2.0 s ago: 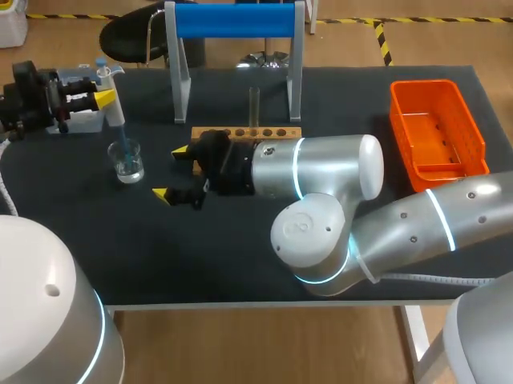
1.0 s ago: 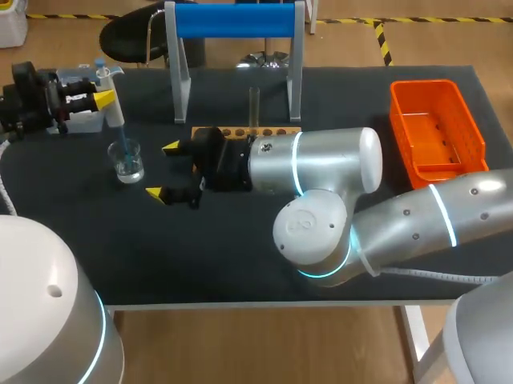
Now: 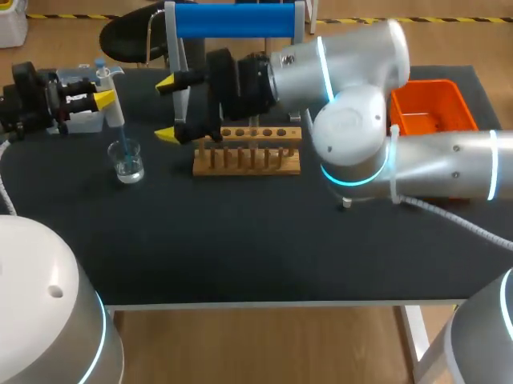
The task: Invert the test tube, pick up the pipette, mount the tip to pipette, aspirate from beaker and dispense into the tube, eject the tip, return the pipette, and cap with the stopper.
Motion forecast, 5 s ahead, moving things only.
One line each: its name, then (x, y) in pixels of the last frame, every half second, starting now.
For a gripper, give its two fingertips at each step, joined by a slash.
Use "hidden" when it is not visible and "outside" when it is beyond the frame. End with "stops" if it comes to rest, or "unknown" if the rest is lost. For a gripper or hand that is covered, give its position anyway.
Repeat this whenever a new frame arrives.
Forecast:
robot's right gripper: (154, 135)/(154, 95) (150, 95)/(144, 63) (117, 62)/(117, 61) (99, 56)/(99, 56) (93, 62)/(93, 62) (85, 61)/(85, 61) (85, 62)/(85, 62) (85, 64)/(85, 64) (87, 69)/(87, 69) (89, 75)/(89, 75) (86, 70)/(86, 70)

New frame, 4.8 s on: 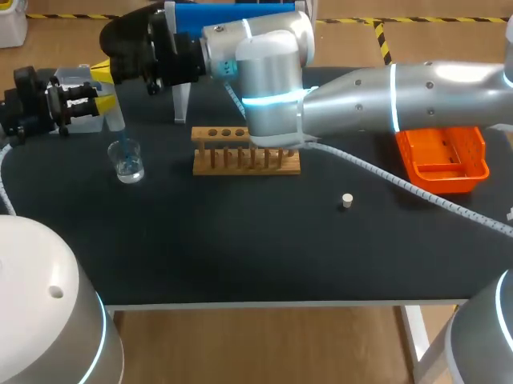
robot's right gripper: (89, 75)/(89, 75) (84, 62)/(84, 55) (108, 59)/(105, 29) (171, 68)/(167, 35) (244, 85)/(242, 54) (277, 106)/(273, 78) (267, 122)/(263, 93) (248, 127)/(247, 99) (242, 132)/(242, 103) (238, 130)/(238, 101) (239, 128)/(240, 99)

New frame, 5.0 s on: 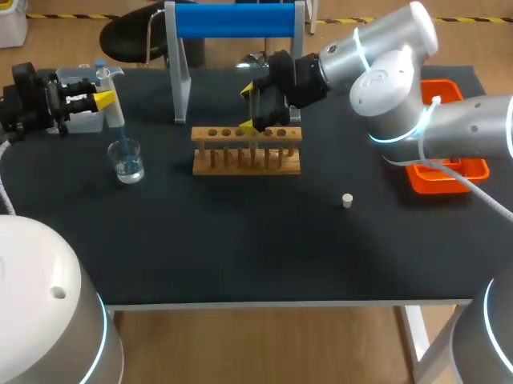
white pipette with blue tip: (113, 110) (113, 110) (112, 108) (110, 95) (128, 63) (153, 30) (191, 15) (206, 9) (209, 9) (239, 4) (251, 2)
robot's left gripper: (111, 84)/(114, 91) (111, 84)/(114, 91) (112, 83)/(114, 91) (110, 68)/(113, 76) (117, 34)/(119, 43) outside outside outside outside outside outside

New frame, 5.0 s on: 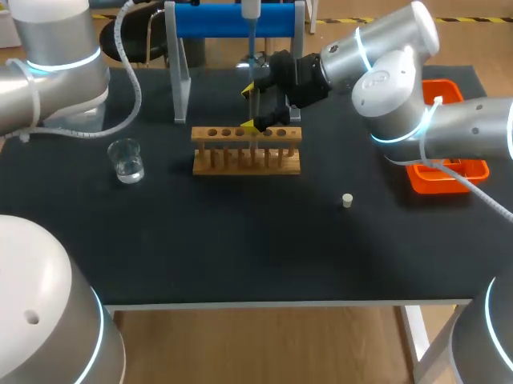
white pipette with blue tip: (251, 2) (252, 4) (254, 7) (254, 10) (254, 15) (253, 18) (251, 19) (250, 20) (254, 17) (256, 21) (255, 26)

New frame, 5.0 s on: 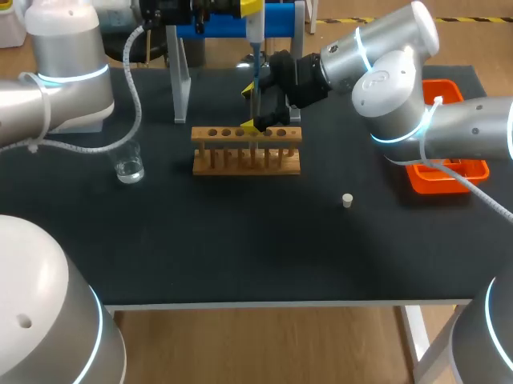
white pipette with blue tip: (255, 26) (256, 32) (256, 38) (256, 41) (257, 43) stops
robot's left gripper: outside outside/(264, 6) (265, 4)/(265, 12) (265, 7)/(265, 15) (264, 10)/(264, 18) stops
robot's right gripper: (240, 128)/(241, 99) (240, 128)/(241, 99) (240, 128)/(241, 99) (240, 128)/(241, 99) (240, 128)/(241, 99) (240, 128)/(241, 99) (241, 128)/(242, 99) (263, 126)/(264, 98) (277, 118)/(277, 89) (293, 100)/(295, 69) (309, 52)/(312, 19)

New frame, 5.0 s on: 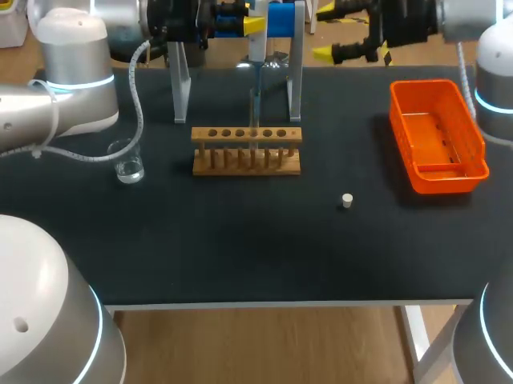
robot's right gripper: (309, 52)/(312, 19) (304, 8)/outside outside outside outside outside outside outside outside outside (317, 58)/(317, 25)

